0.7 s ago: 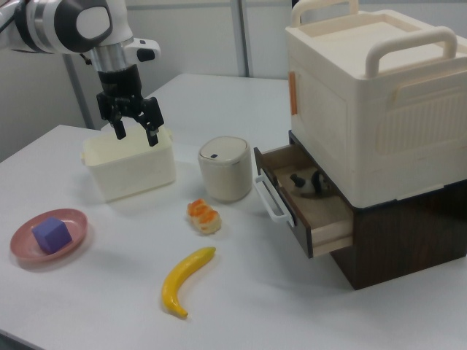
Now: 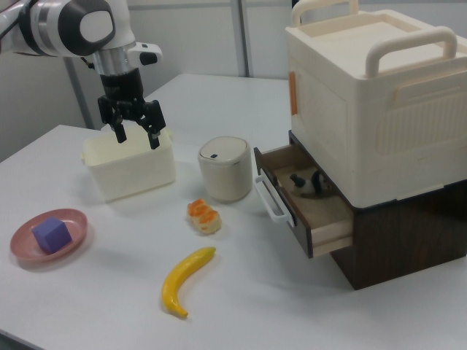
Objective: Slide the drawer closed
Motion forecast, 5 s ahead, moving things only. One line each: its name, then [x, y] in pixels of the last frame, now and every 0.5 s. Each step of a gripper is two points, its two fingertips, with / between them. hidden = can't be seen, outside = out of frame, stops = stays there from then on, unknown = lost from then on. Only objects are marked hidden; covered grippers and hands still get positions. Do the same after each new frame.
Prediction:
dark wooden drawer with white handle: [314, 194] [314, 194] [314, 194] [314, 194] [316, 194] [333, 189] [346, 186] [351, 185] stops
gripper: [155, 147]/[125, 142] [155, 148]/[126, 143] [144, 151]/[144, 151] [179, 171]/[178, 171] [236, 212]/[236, 212] [270, 211]/[270, 211] [309, 215]/[309, 215] [310, 212]/[310, 212] [237, 178]/[236, 177] [175, 162]/[158, 158] [160, 144]/[133, 140]

